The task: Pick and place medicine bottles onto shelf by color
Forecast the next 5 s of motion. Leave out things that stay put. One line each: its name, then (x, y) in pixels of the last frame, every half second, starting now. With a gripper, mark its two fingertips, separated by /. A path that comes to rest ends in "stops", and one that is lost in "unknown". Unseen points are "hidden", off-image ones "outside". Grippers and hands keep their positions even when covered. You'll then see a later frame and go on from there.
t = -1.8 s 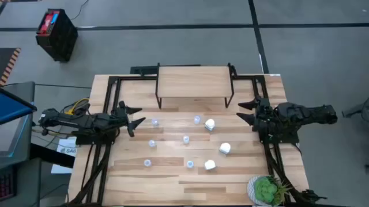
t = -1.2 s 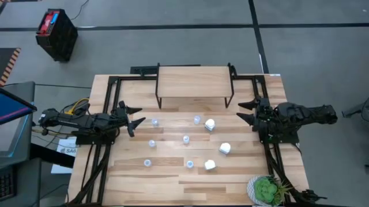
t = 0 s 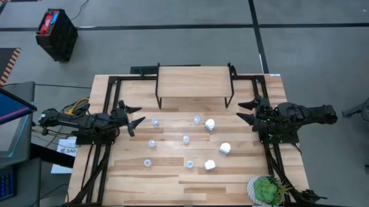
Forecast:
robot's right gripper: (236, 113)/(238, 104) (236, 113)/(238, 104) (236, 113)/(238, 102) (237, 111)/(239, 101) (223, 110)/(226, 99) (207, 112)/(209, 101) (198, 118)/(200, 108) (197, 124)/(198, 114) (196, 125)/(197, 115) (196, 123)/(196, 116) (195, 120)/(196, 116)

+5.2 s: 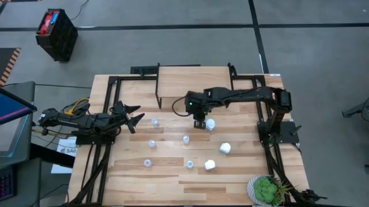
small white medicine bottle: hidden (193, 90) (206, 70) (204, 72) (202, 75) (202, 75) hidden (202, 75) stops
robot's right gripper: (194, 118)/(194, 113) (193, 90)/(194, 85) (205, 70)/(207, 67) (203, 71)/(205, 67) (201, 73)/(205, 66) (203, 75)/(207, 69) (206, 114)/(206, 106) (205, 135)/(203, 126) (193, 146)/(192, 137) (185, 143)/(186, 134) (184, 142)/(184, 133)

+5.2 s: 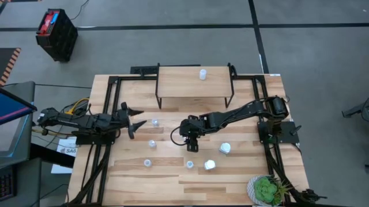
robot's right gripper: (184, 142)/(185, 134) (185, 143)/(186, 135) (185, 142)/(186, 137) (187, 135)/(187, 130) (193, 101)/(193, 96) (201, 80)/(204, 76) (201, 82)/(205, 79) (200, 83)/(204, 80) (200, 82)/(205, 77) (199, 82)/(206, 77) (202, 84)/(208, 78)

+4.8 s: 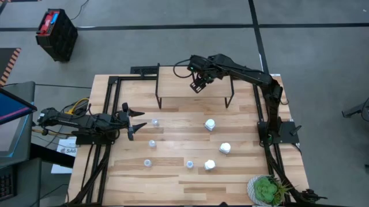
robot's right gripper: (201, 83)/(207, 78) (204, 84)/(210, 79) (205, 102)/(210, 95) (190, 137)/(192, 128) (186, 164)/(186, 154) (181, 168)/(181, 158) (188, 169)/(189, 160) stops

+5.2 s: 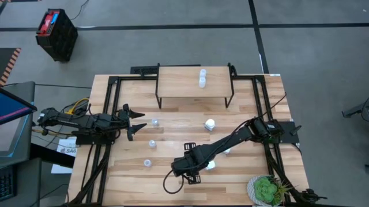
robot's right gripper: (190, 169)/(189, 160) (190, 169)/(189, 160) (190, 169)/(189, 160) (190, 161)/(190, 156) (190, 128)/(191, 123) (204, 98)/(206, 93) (205, 90)/(207, 86) (202, 92)/(205, 88) (201, 93)/(205, 87) (201, 92)/(206, 85) (200, 86)/(205, 79)

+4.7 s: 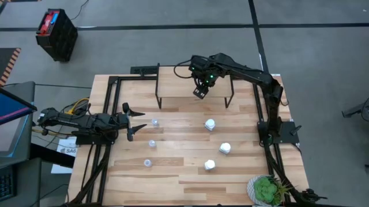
robot's right gripper: (202, 91)/(206, 85) (203, 84)/(209, 78) (211, 96)/(215, 87) (236, 119)/(241, 111) (228, 143)/(233, 135) (224, 146)/(230, 138) (224, 148)/(231, 141) stops

